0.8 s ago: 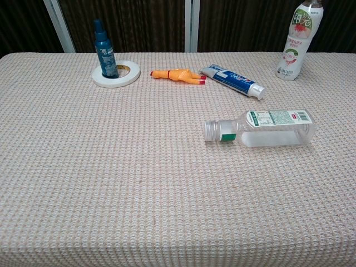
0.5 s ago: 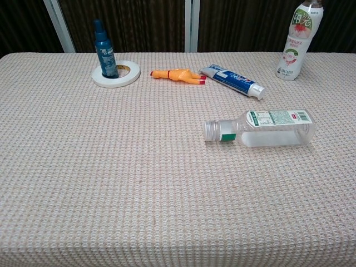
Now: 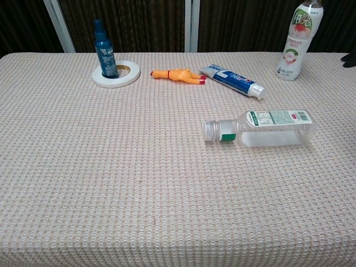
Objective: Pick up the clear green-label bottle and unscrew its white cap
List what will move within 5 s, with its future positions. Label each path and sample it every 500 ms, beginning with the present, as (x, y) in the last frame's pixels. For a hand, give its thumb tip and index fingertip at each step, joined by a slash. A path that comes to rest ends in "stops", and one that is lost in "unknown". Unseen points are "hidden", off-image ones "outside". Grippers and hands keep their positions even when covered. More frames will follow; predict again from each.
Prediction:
clear green-label bottle: (263, 129) (263, 129) (262, 128) (255, 122) (236, 95) (192, 73) (173, 68) (170, 67) (165, 69) (165, 67) (166, 66)
white bottle cap: (208, 131) (208, 131) (207, 131) (201, 125) (175, 76) (126, 41) (102, 32) (98, 31) (93, 34) (93, 31) (93, 29)
left robot hand: outside outside outside outside outside (48, 50)/(44, 6) (84, 48)/(86, 7) (91, 46)/(97, 11) (89, 39)/(95, 21) (87, 40)/(95, 17) (89, 39)/(94, 16)
right robot hand: (355, 103)/(343, 66) (314, 125)/(298, 90) (279, 141)/(261, 110) (269, 133)/(252, 106) (252, 112)/(238, 93) (215, 96)/(200, 77) (196, 91)/(183, 74) (193, 90)/(181, 73) stops

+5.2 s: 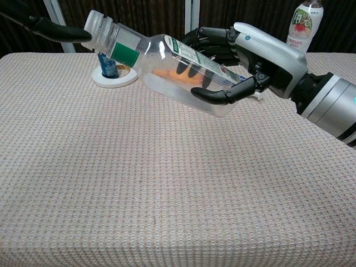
clear green-label bottle: (166, 66) (168, 64) (167, 63) (167, 62) (167, 61) (167, 57) (207, 63) (236, 80) (229, 108) (224, 118) (226, 118)
white bottle cap: (92, 29) (96, 27) (94, 24) (93, 22) (93, 19) (91, 14) (60, 30) (58, 115) (73, 133) stops
left robot hand: (91, 37)/(93, 18) (88, 48)/(97, 6) (89, 40)/(99, 8) (90, 41)/(99, 6) (91, 38)/(102, 5) (90, 33)/(96, 1) (58, 47)/(69, 16) (49, 120)/(64, 96) (37, 110)/(61, 59) outside outside
right robot hand: (191, 91)/(178, 73) (193, 89)/(180, 72) (192, 88)/(179, 71) (192, 87)/(179, 71) (192, 87)/(179, 70) (195, 85)/(182, 68) (228, 84)/(214, 66) (253, 95)/(239, 76) (243, 120)/(226, 93) (244, 121)/(226, 95) outside

